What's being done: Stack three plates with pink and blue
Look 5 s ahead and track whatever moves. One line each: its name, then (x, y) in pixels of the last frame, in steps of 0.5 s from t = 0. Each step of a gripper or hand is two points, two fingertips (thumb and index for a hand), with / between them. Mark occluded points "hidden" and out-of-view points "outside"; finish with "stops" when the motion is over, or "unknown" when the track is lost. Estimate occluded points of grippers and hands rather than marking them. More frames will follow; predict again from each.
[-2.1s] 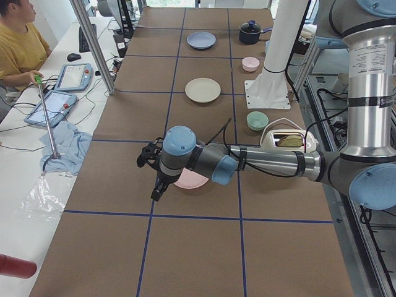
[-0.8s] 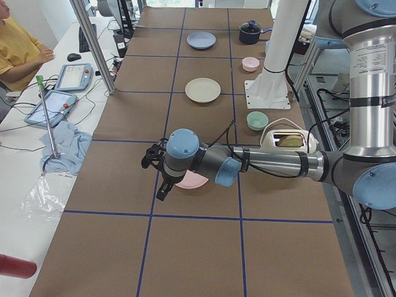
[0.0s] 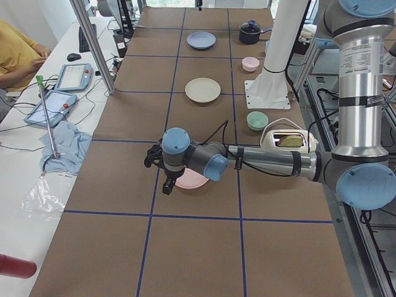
pink plate: (189, 169) (189, 169) (189, 169) (189, 169) (189, 169) (189, 160) (188, 144) (191, 121) (202, 89) (203, 86) (203, 83)
robot's left gripper: (170, 191)/(179, 172) (174, 193)/(182, 176) (180, 191)/(187, 175) (181, 193)/(188, 179) (181, 192)/(187, 179) (183, 188)/(187, 181) (184, 176)/(184, 175) (182, 140)/(182, 139) (196, 106)/(196, 105) (204, 96)/(204, 96) (203, 96)/(203, 96)

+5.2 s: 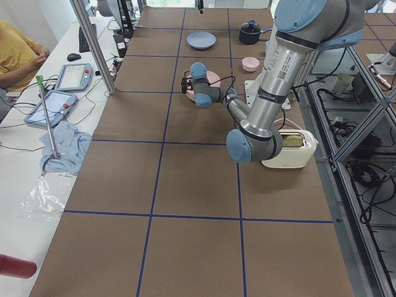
blue plate: (201, 40) (201, 40) (201, 40) (201, 40) (200, 41) (199, 41) (198, 42) (196, 43) (199, 55) (204, 72) (204, 77)
hand on the left: (41, 56)/(46, 58) (41, 56)/(46, 58) (41, 57)/(46, 59) (41, 58)/(46, 60) (41, 59)/(46, 60) (40, 59)/(46, 61) (40, 60)/(46, 61) (41, 58)/(47, 60) (41, 58)/(47, 59) (40, 55)/(46, 56) (38, 46)/(45, 48)
hand on the right: (45, 51)/(48, 56) (43, 47)/(47, 52) (42, 44)/(47, 48) (41, 40)/(47, 44) (39, 40)/(45, 40) (38, 39)/(44, 36) (37, 38)/(43, 33) (41, 37)/(47, 38) stops
robot's left gripper: (202, 97)/(202, 96) (202, 97)/(202, 88) (199, 96)/(199, 84) (195, 99)/(196, 87) (195, 100)/(196, 88) (195, 100)/(196, 88) (195, 100)/(196, 88) (194, 101)/(195, 89) (191, 110)/(194, 98) (188, 116)/(192, 104) (188, 117)/(191, 105)
robot's right gripper: (203, 13)/(201, 9) (203, 14)/(201, 10) (202, 19)/(201, 16) (200, 28)/(199, 25) (199, 32)/(198, 28) (199, 34)/(198, 31) (198, 34)/(198, 34) (196, 33)/(196, 33) (201, 44)/(201, 44) (211, 67)/(211, 67) (211, 73)/(211, 72)

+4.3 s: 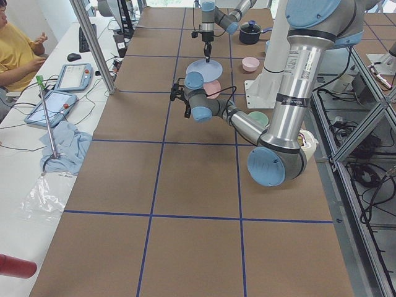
blue plate: (204, 71) (204, 75) (205, 80) (205, 84) (203, 86) stops
hand on the left: (41, 58)/(47, 59) (39, 49)/(45, 51) (37, 41)/(43, 42) (33, 33)/(39, 33) (19, 26)/(22, 21) (12, 22)/(14, 14) (11, 20)/(15, 12) (11, 19)/(16, 10) (14, 20)/(20, 12) (17, 22)/(23, 13) (17, 22)/(22, 13)
hand on the right: (43, 33)/(48, 38) (42, 35)/(47, 39) (40, 36)/(46, 40) (37, 35)/(42, 37) (24, 27)/(27, 24) (18, 23)/(21, 17) (18, 22)/(21, 17) (19, 21)/(23, 17) (23, 22)/(27, 16) (26, 23)/(31, 16) (26, 22)/(30, 15)
robot's left gripper: (188, 115)/(192, 103) (188, 116)/(191, 105) (188, 117)/(191, 105) (188, 117)/(191, 105) (187, 118)/(191, 106) (185, 126)/(190, 114) (178, 151)/(187, 137) (169, 179)/(181, 164) (165, 192)/(178, 176) (160, 200)/(172, 182) (156, 201)/(168, 181)
robot's right gripper: (208, 61)/(208, 61) (212, 72)/(212, 72) (209, 73)/(210, 73) (208, 72)/(208, 72) (207, 72)/(208, 70) (199, 61)/(203, 56) (196, 41)/(197, 36) (197, 22)/(195, 16) (198, 10)/(196, 6) stops

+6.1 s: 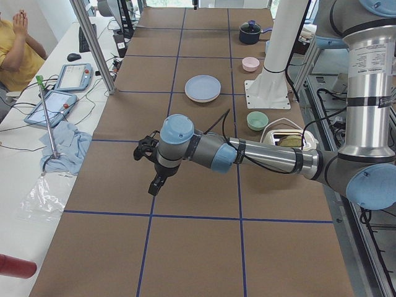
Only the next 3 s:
hand on the left: (14, 20)/(17, 13) (12, 19)/(17, 10) (10, 19)/(15, 9) (9, 19)/(13, 10) (7, 17)/(10, 9) (4, 14)/(7, 6) (1, 12)/(5, 3)
hand on the right: (20, 19)/(24, 11) (18, 18)/(21, 9) (16, 18)/(19, 9) (15, 17)/(18, 9) (13, 17)/(16, 9) (10, 15)/(13, 7) (8, 14)/(11, 6)
robot's left gripper: (155, 192)/(167, 173) (155, 192)/(167, 173) (153, 187)/(166, 169) (151, 182)/(165, 165) (151, 181)/(165, 163) stops

